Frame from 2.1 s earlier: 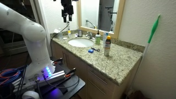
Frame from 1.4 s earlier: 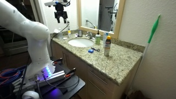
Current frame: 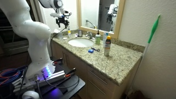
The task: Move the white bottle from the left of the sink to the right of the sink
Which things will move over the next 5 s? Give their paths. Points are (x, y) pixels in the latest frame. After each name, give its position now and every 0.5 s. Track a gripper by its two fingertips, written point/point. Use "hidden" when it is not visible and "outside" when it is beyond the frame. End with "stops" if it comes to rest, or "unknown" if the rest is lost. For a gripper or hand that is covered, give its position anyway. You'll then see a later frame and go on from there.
white bottle with yellow top: (69, 34) (69, 34) (69, 34) (69, 34) (69, 34) (69, 34) (69, 34) (69, 34) (70, 33) (71, 29) (75, 23)
gripper: (66, 28)/(60, 27) (67, 29)/(61, 28) (67, 29)/(61, 27) (68, 30)/(63, 27) (71, 32)/(67, 30) (71, 32)/(66, 30) (71, 33)/(67, 31) (71, 33)/(69, 32) (71, 33)/(69, 33) (71, 27)/(70, 27) (74, 22)/(73, 22)

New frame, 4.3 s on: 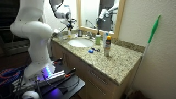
white bottle with yellow top: (70, 31) (73, 25) (78, 24) (84, 24) (89, 25) (93, 30) (97, 34) (101, 38) (103, 39) (105, 40) (105, 42)
gripper: (71, 30)/(70, 30) (75, 22)/(74, 21) (79, 22)/(78, 22) (87, 21)/(87, 21) (90, 24)/(89, 23) (99, 29)/(98, 28) (98, 36)/(98, 35) (100, 36)/(101, 35) (103, 38)/(104, 37) (105, 38)/(105, 37) (105, 42)/(105, 41)

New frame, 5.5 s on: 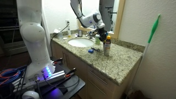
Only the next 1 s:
gripper: (104, 44)/(105, 43) (105, 45)/(107, 43) (105, 43)/(109, 40)

